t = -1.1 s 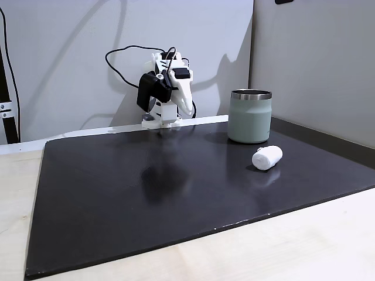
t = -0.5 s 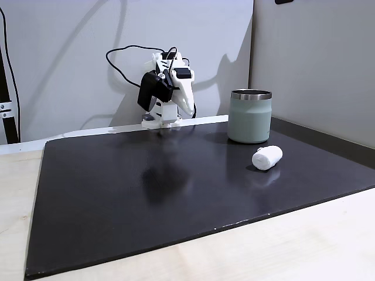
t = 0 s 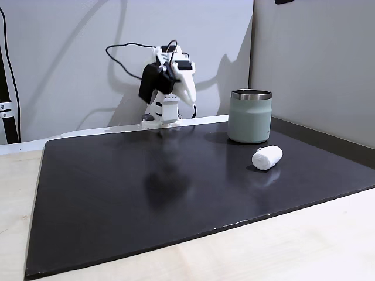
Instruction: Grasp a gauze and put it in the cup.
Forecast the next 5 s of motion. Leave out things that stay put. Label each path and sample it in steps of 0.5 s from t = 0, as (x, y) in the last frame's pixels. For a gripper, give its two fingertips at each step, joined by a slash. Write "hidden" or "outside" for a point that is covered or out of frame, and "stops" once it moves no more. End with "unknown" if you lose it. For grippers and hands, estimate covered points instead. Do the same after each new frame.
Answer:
white gauze roll: (267, 158) (267, 158) (267, 158) (267, 158) (267, 158) (267, 158) (262, 142) (254, 120) (247, 99) (248, 90) (253, 86)
white robot gripper: (192, 106)/(194, 104) (197, 94)/(199, 90) (211, 102)/(222, 100) (225, 112)/(247, 111) (239, 131)/(270, 128) (251, 150)/(283, 149) (251, 142)/(280, 140) (246, 123)/(270, 122) (241, 105)/(261, 103) (242, 96)/(260, 93) (245, 91)/(262, 87)

